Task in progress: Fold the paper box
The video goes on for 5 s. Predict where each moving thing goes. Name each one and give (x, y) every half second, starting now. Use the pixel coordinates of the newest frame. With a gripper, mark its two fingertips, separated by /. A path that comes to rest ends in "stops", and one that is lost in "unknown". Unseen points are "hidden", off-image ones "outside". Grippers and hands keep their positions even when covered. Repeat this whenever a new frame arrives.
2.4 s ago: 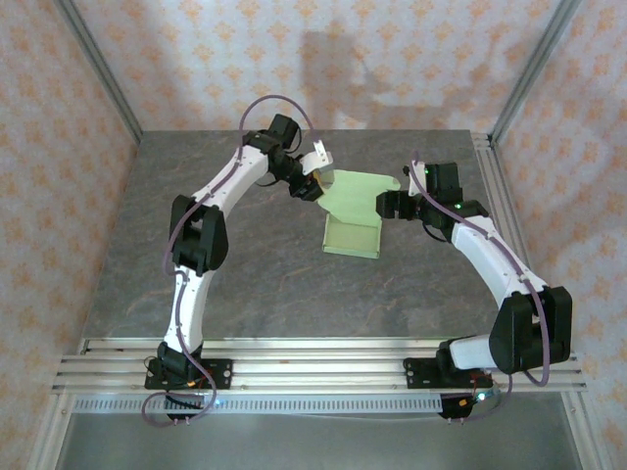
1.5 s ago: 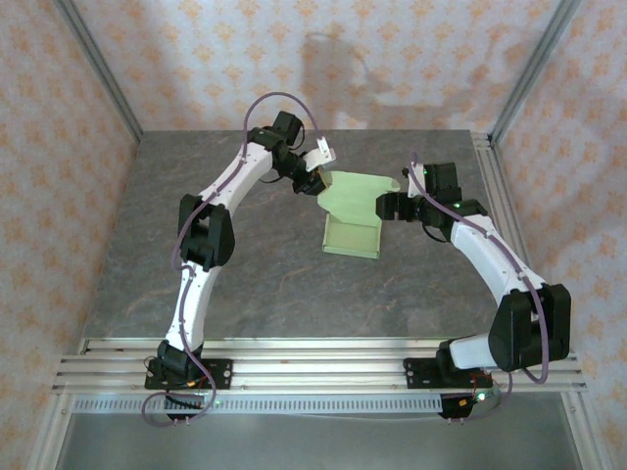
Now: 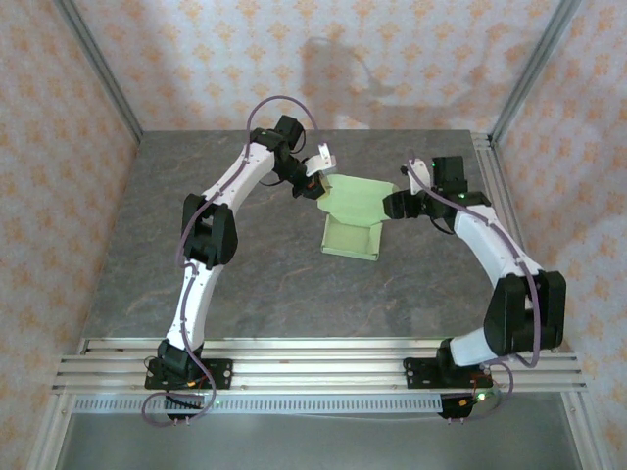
light green paper box: (354, 214) (354, 216) (354, 217) (354, 217) (355, 215) (356, 214) (356, 215) (356, 215) (354, 198) (359, 189) (364, 184)
robot's left gripper: (326, 195)/(326, 195) (326, 197)/(326, 197) (326, 197)/(326, 197) (326, 197)/(326, 197) (326, 196)/(326, 198) (325, 195)/(326, 198) (325, 190)/(327, 196) (326, 192)/(326, 192) (326, 179)/(326, 180) (335, 168)/(335, 168) (339, 168)/(339, 168)
robot's right gripper: (386, 204)/(405, 198) (387, 201)/(396, 195) (390, 208)/(391, 207) (391, 209)/(392, 209) (393, 206)/(393, 206) (393, 206)/(393, 206) (393, 208)/(393, 208) (393, 209)/(393, 209) (388, 197)/(388, 197) (392, 179)/(392, 179) (391, 181)/(391, 181)

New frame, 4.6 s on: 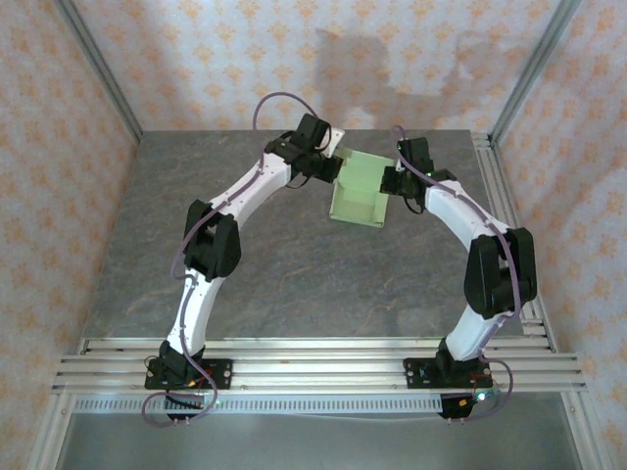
light green paper box: (361, 187) (365, 184) (368, 182) (364, 184) (360, 187) (358, 190) (356, 192) (355, 194) (354, 195) (354, 199) (350, 206)
robot's left gripper: (336, 170)/(336, 170) (338, 168)/(339, 168) (335, 173)/(336, 173) (327, 172)/(327, 172) (322, 181)/(322, 181) (321, 182)/(321, 182) (321, 182)/(321, 182) (320, 181)/(320, 181) (320, 182)/(320, 182) (319, 186)/(319, 186) (316, 193)/(316, 193)
robot's right gripper: (391, 180)/(391, 180) (388, 180)/(393, 181) (397, 184)/(421, 191) (386, 189)/(401, 192) (378, 191)/(388, 192) (378, 203)/(386, 203) (383, 209)/(386, 209) (380, 216)/(382, 215) (379, 219)/(381, 218) (364, 213)/(385, 208) (372, 203)/(396, 197)

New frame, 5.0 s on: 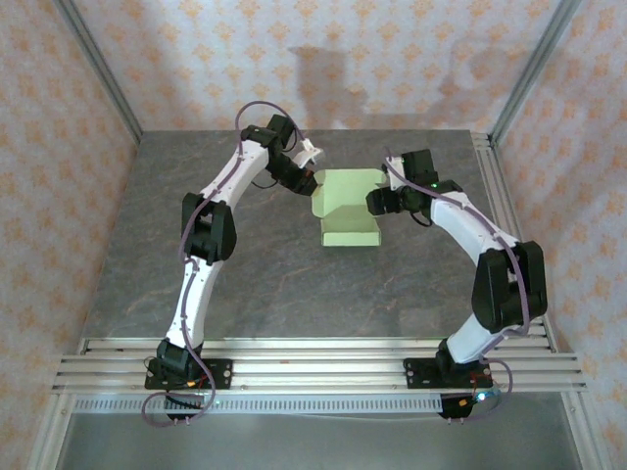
light green paper box: (350, 206) (349, 206) (348, 211) (347, 211) (346, 212) (347, 211) (352, 200) (362, 193) (363, 192) (362, 194) (362, 198)
robot's left gripper: (316, 193)/(316, 193) (316, 188)/(316, 188) (314, 192)/(315, 193) (314, 193)/(314, 193) (314, 193)/(314, 193) (314, 193)/(314, 193) (322, 183)/(323, 183) (331, 177)/(331, 177) (334, 174)/(334, 174) (337, 181)/(337, 181) (339, 183)/(339, 183)
robot's right gripper: (372, 203)/(396, 197) (372, 203)/(393, 196) (384, 190)/(403, 183) (378, 196)/(387, 190) (380, 200)/(381, 199) (380, 199)/(380, 199) (386, 187)/(386, 187) (392, 181)/(392, 181) (391, 182)/(392, 182) (391, 189)/(391, 189) (392, 193)/(392, 193)

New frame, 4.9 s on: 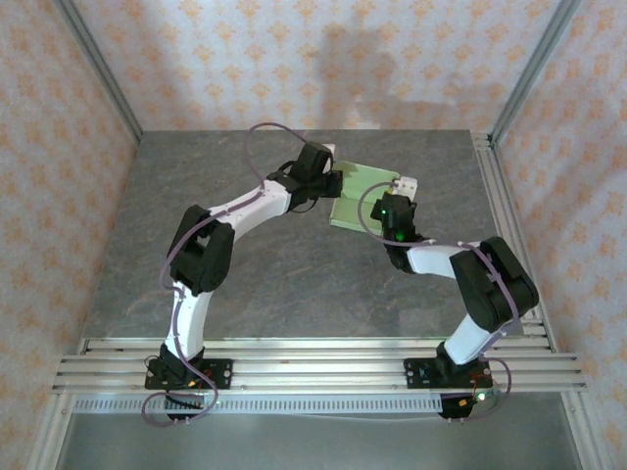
light green paper box: (362, 197) (362, 202) (360, 205) (357, 209) (356, 212) stops
robot's left gripper: (339, 182)/(339, 182) (339, 188)/(339, 188) (337, 191)/(337, 191) (335, 196)/(335, 196) (334, 204)/(334, 204) (333, 205)/(333, 205) (335, 207)/(335, 207) stops
robot's right gripper: (391, 192)/(391, 192) (390, 197)/(390, 197) (387, 200)/(387, 200) (384, 205)/(384, 205) (382, 213)/(382, 213) (381, 211)/(381, 211) (383, 210)/(383, 210) (377, 214)/(381, 215) (367, 220)/(394, 221) (385, 213)/(415, 216) (382, 183)/(412, 192)

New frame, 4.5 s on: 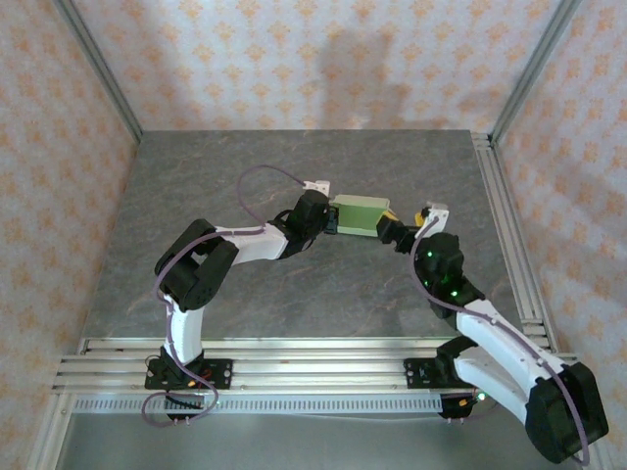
light green paper box: (360, 215) (358, 216) (357, 217) (356, 218) (353, 218) (350, 217) (347, 217) (346, 217) stops
robot's left gripper: (333, 210)/(334, 210) (333, 210)/(335, 210) (327, 213)/(341, 216) (306, 209)/(327, 214) (304, 189)/(325, 187) (318, 210)/(333, 207) (318, 215)/(327, 213) (314, 214)/(320, 212) (316, 213)/(318, 213) stops
robot's right gripper: (386, 213)/(416, 215) (382, 183)/(412, 193) (378, 202)/(405, 213) (373, 206)/(395, 214) (372, 214)/(391, 219) (359, 204)/(373, 205) (357, 198)/(374, 201) (368, 198)/(385, 205) (366, 199)/(384, 208) (361, 201)/(375, 212) (359, 197)/(372, 208)

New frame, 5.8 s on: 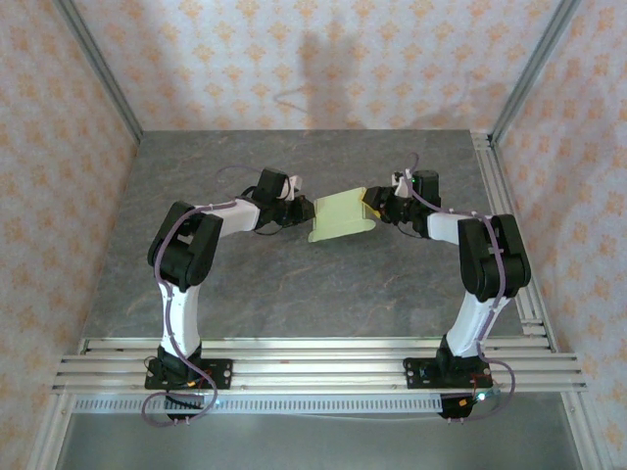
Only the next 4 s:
light green paper box: (342, 213) (343, 212) (353, 196) (357, 189) (357, 193) (357, 200) (357, 208) (350, 215) (346, 224)
robot's left gripper: (313, 215)/(315, 214) (300, 218)/(316, 214) (294, 188)/(321, 202) (313, 190)/(331, 219) (324, 189)/(333, 216) (326, 196)/(332, 216) (328, 205)/(331, 218) (323, 215)/(325, 228) (318, 228)/(321, 241)
robot's right gripper: (360, 198)/(366, 205) (361, 199)/(367, 205) (377, 183)/(380, 191) (382, 178)/(384, 187) (383, 185)/(384, 195) (383, 195)/(384, 205) (383, 198)/(385, 209) (385, 187)/(392, 212) (403, 196)/(428, 206)

